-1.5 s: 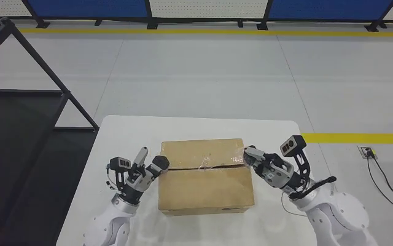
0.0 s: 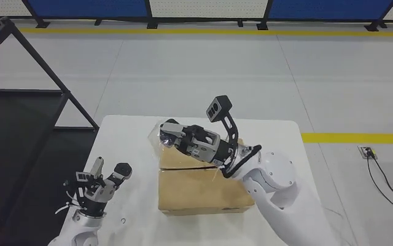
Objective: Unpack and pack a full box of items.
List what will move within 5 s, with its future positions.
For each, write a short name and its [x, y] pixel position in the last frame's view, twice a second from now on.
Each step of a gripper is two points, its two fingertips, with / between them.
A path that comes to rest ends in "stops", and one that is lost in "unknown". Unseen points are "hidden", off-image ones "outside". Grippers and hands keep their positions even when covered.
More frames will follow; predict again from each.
clear tape strip: [155, 141] [158, 144] [160, 146] [167, 147] [174, 150] [182, 151] [192, 153] [198, 156] [201, 159] [203, 162] [204, 165]
robot's left gripper: [128, 164]/[97, 157] [128, 158]/[101, 155] [129, 158]/[103, 155] [132, 157]/[106, 154] [135, 157]/[110, 153] [135, 157]/[110, 153] [136, 153]/[106, 154] [162, 156]/[134, 153] [173, 161]/[152, 156] [174, 161]/[156, 154] [175, 161]/[157, 153]
robot's right gripper: [162, 123]/[162, 123] [163, 127]/[163, 127] [168, 129]/[168, 129] [178, 131]/[178, 131] [187, 133]/[187, 133] [195, 133]/[194, 133] [206, 135]/[206, 135] [216, 139]/[215, 139] [224, 141]/[224, 142] [229, 144]/[229, 144] [239, 147]/[238, 147]

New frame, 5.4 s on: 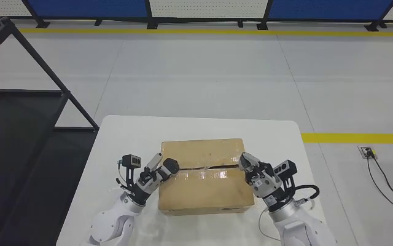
cardboard box: [206, 177] [206, 177] [206, 177] [206, 177] [209, 171] [206, 166] stops
clear tape strip: [206, 166] [209, 166] [212, 166] [225, 162] [215, 151] [201, 147] [197, 138] [187, 135] [177, 137] [171, 138] [171, 136]
robot's left gripper: [176, 161]/[158, 153] [176, 161]/[159, 154] [176, 161]/[159, 153] [170, 153]/[148, 147] [138, 149]/[103, 149] [147, 159]/[113, 159] [147, 167]/[112, 170] [137, 161]/[101, 162] [125, 149]/[87, 147] [146, 148]/[120, 136] [152, 145]/[126, 133]
robot's right gripper: [244, 150]/[244, 151] [246, 153]/[246, 154] [253, 152]/[252, 152] [249, 143]/[249, 143] [213, 119]/[212, 119] [207, 121]/[207, 121] [211, 113]/[211, 113] [199, 111]/[199, 112] [187, 113]/[187, 113] [182, 114]/[181, 114] [184, 114]/[183, 115]

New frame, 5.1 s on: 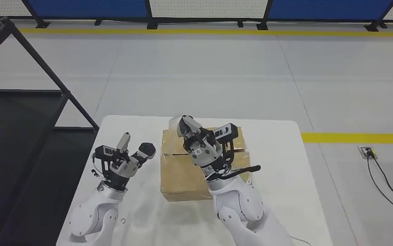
clear tape strip: [171, 136] [176, 135] [182, 135] [175, 135] [176, 136] [180, 138] [183, 139] [188, 140] [193, 140] [198, 142] [203, 144]
robot's left gripper: [152, 144]/[125, 132] [153, 142]/[125, 131] [155, 141]/[128, 129] [150, 140]/[121, 129] [144, 142]/[114, 132] [148, 145]/[117, 135] [161, 147]/[137, 135] [164, 148]/[142, 134] [164, 148]/[143, 134] stops
robot's right gripper: [185, 113]/[185, 113] [192, 112]/[191, 112] [198, 112]/[197, 112] [191, 112]/[191, 112] [180, 116]/[180, 116] [186, 121]/[186, 121] [198, 125]/[198, 125] [211, 127]/[211, 127] [216, 128]/[216, 128] [222, 126]/[222, 126] [233, 130]/[233, 130]

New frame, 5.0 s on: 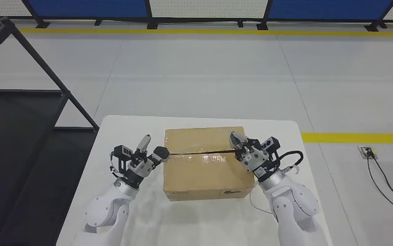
cardboard box: [208, 164] [209, 164] [211, 164] [214, 164] [217, 164] [218, 164] stops
clear tape strip: [203, 144] [204, 144] [206, 146] [208, 149] [210, 152] [212, 154] [212, 155] [214, 153] stops
robot's left gripper: [166, 149]/[146, 134] [166, 149]/[147, 134] [168, 150]/[150, 134] [169, 150]/[152, 134] [170, 151]/[153, 135] [171, 151]/[154, 135] [171, 151]/[154, 135] [170, 151]/[153, 135] [165, 143]/[142, 131] [186, 154]/[174, 138] [186, 157]/[176, 140]
robot's right gripper: [233, 130]/[233, 130] [230, 132]/[230, 133] [236, 132]/[236, 132] [242, 140]/[241, 140] [241, 146]/[241, 146] [253, 142]/[246, 150] [274, 131]/[245, 156] [282, 124]/[248, 147] [281, 125]/[248, 147] [278, 124]/[245, 147] [278, 123]/[245, 146]

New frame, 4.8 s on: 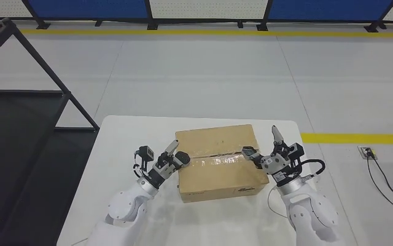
robot's left gripper: [186, 157]/[176, 140] [186, 157]/[177, 140] [187, 158]/[178, 141] [186, 154]/[173, 140] [181, 151]/[166, 138] [165, 146]/[142, 136] [155, 147]/[128, 138] [154, 148]/[127, 139] [156, 150]/[127, 141] [153, 153]/[124, 144] [146, 146]/[118, 138]
robot's right gripper: [277, 124]/[244, 147] [284, 120]/[248, 143] [309, 117]/[264, 134] [329, 115]/[274, 125] [279, 130]/[240, 155] [268, 134]/[234, 161] [223, 139]/[223, 140] [216, 130]/[216, 131] [225, 119]/[216, 141] [300, 113]/[275, 141] [276, 134]/[261, 162]

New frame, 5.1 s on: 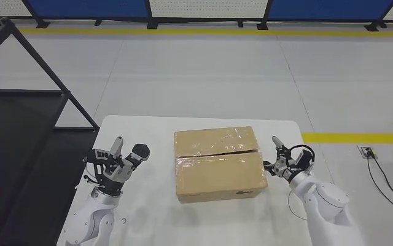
cardboard box: [219, 165] [202, 167] stops
clear tape strip: [215, 148] [204, 148] stops
robot's left gripper: [146, 146]/[118, 137] [143, 141]/[114, 133] [139, 142]/[109, 134] [142, 148]/[111, 141] [137, 151]/[103, 147] [140, 150]/[107, 145] [138, 150]/[104, 145] [138, 150]/[104, 145] [135, 150]/[101, 146] [134, 151]/[99, 147] [133, 152]/[99, 148]
robot's right gripper: [275, 134]/[260, 162] [257, 149]/[247, 179] [290, 122]/[264, 150] [272, 118]/[252, 146] [234, 113]/[240, 140] [237, 117]/[244, 144] [228, 117]/[237, 143] [223, 117]/[230, 143] [213, 117]/[220, 143] [218, 109]/[223, 137] [223, 101]/[219, 133]

